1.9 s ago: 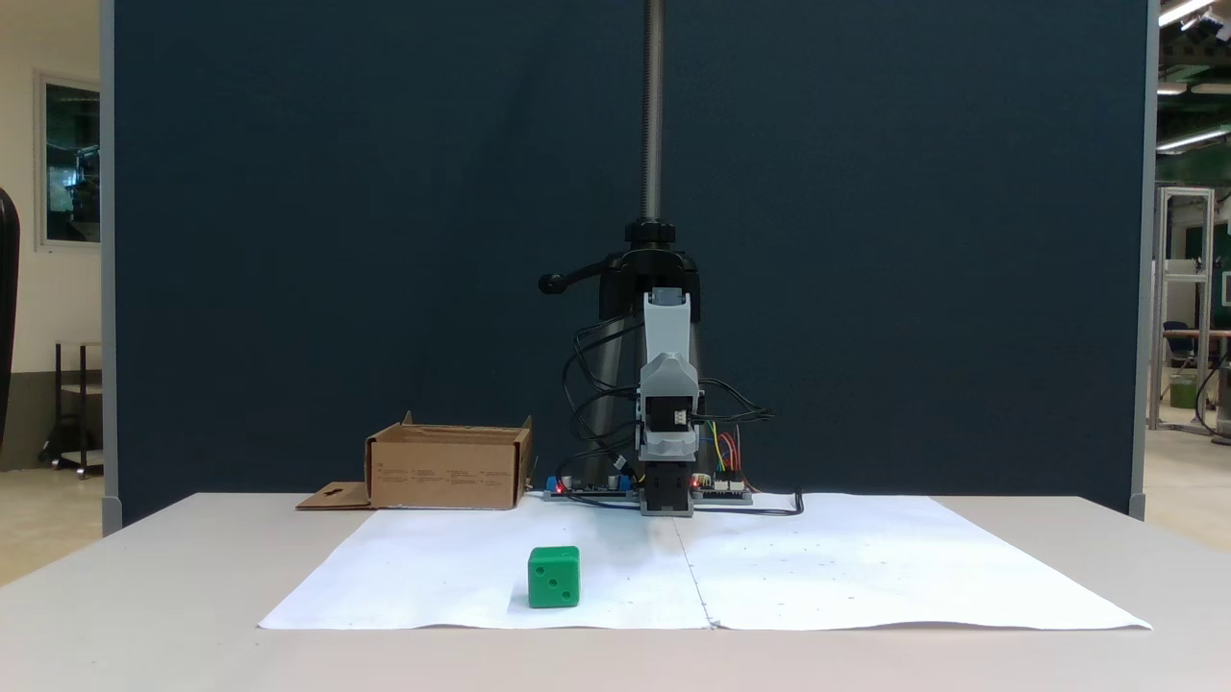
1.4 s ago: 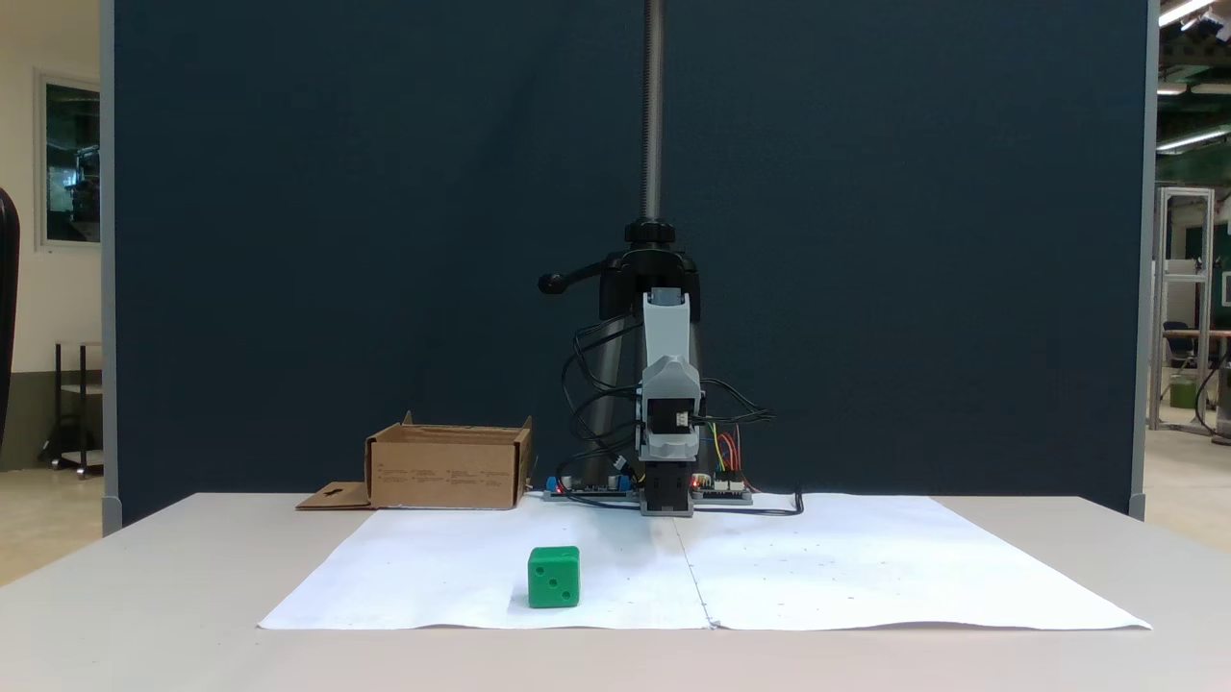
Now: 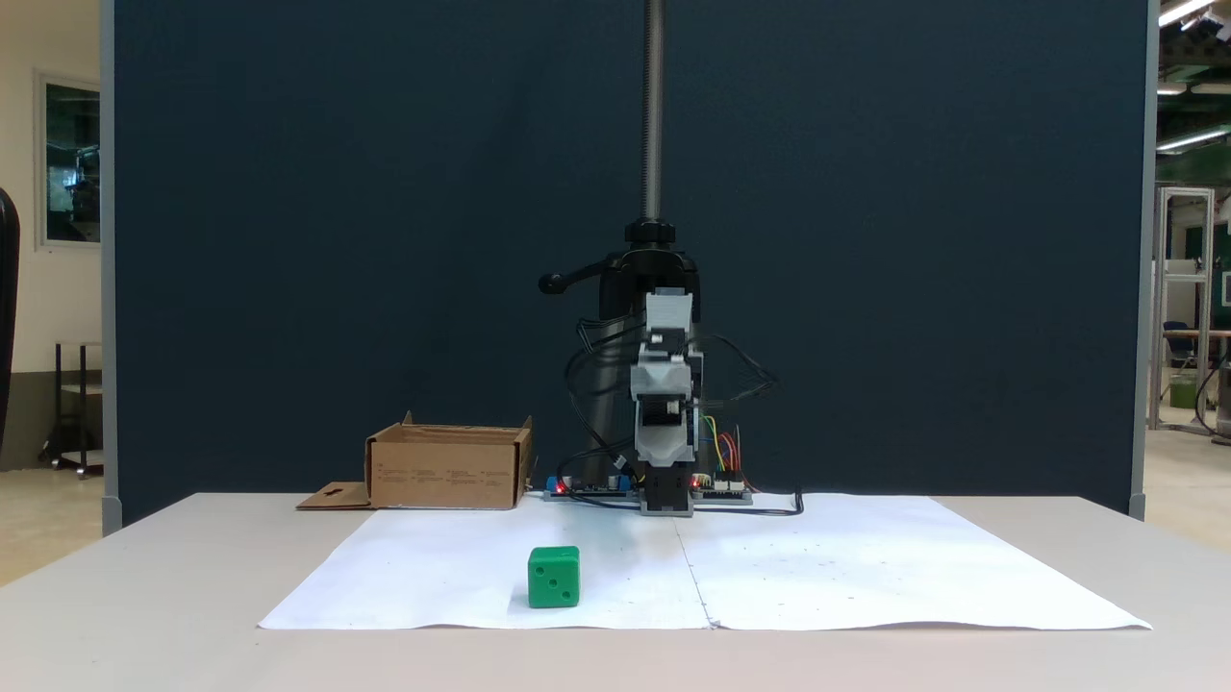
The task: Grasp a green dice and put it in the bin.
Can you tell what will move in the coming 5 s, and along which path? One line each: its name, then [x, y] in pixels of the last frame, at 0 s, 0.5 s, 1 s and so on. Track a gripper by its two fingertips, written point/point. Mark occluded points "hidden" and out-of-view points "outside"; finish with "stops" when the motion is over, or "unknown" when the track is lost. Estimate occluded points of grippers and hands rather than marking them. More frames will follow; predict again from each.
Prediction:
gripper: [668, 346]/[672, 405] [645, 345]/[652, 396] [622, 424]/[636, 444] [561, 473]/[585, 488] [558, 502]/[569, 509] [545, 521]/[554, 525] [542, 552]/[549, 550] [542, 581]/[549, 574] [548, 601]/[553, 592] [545, 605]/[551, 597] [539, 613]/[545, 606]

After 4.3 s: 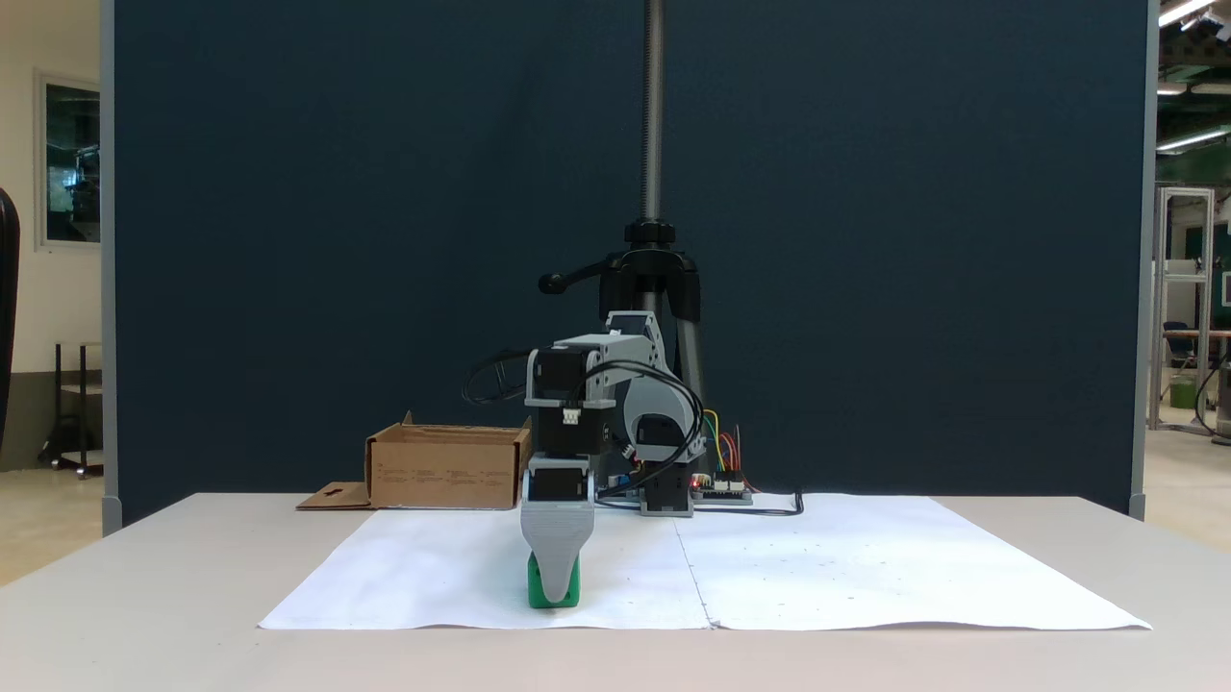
green dice: [554, 577] [554, 577] [554, 577] [538, 553] [479, 437] [431, 374] [413, 360] [427, 378] [449, 403] hidden hidden
gripper: [546, 605]/[552, 597] [543, 612]/[549, 605] [540, 614]/[545, 609] [536, 613]/[540, 609] [433, 447]/[452, 461] [364, 347]/[389, 366] [355, 340]/[379, 358] [373, 367]/[397, 380] [401, 390]/[424, 400] [418, 417]/[444, 424] [383, 417]/[429, 435]

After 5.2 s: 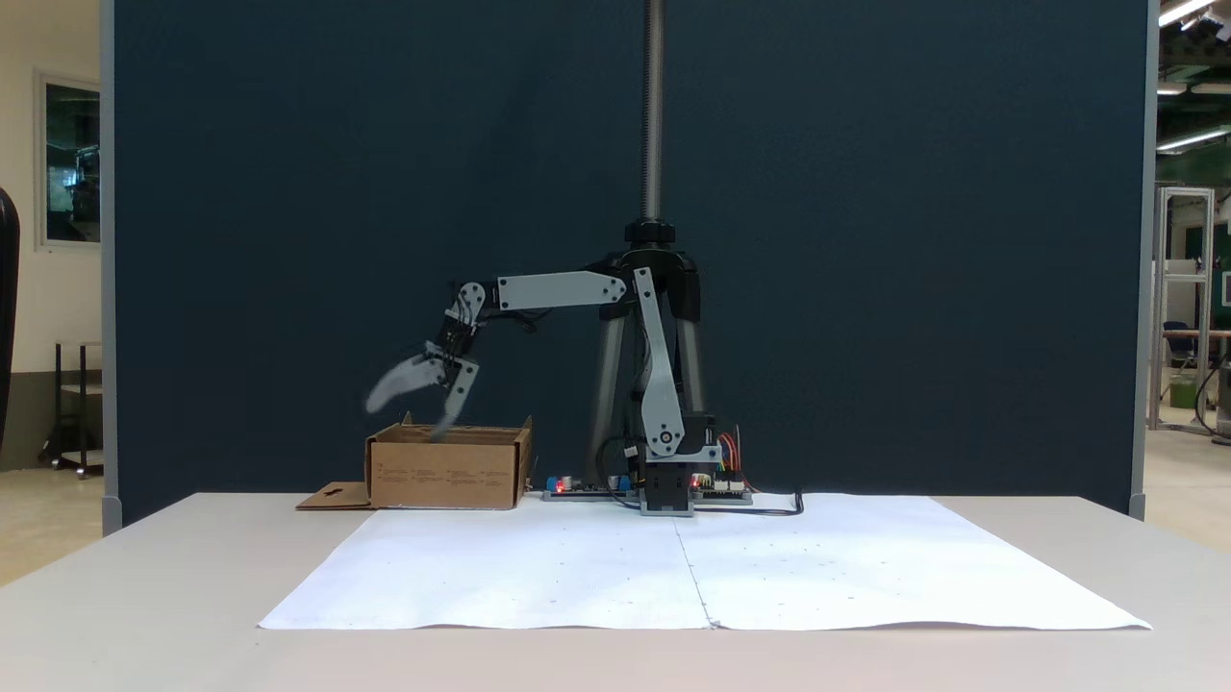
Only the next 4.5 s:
gripper: [356, 403]/[401, 427] [325, 306]/[361, 353] [490, 202]/[506, 271] [689, 310]/[688, 368] [696, 381]/[694, 434] [691, 454]/[690, 503] [686, 420]/[686, 479] [678, 373]/[680, 436] stops

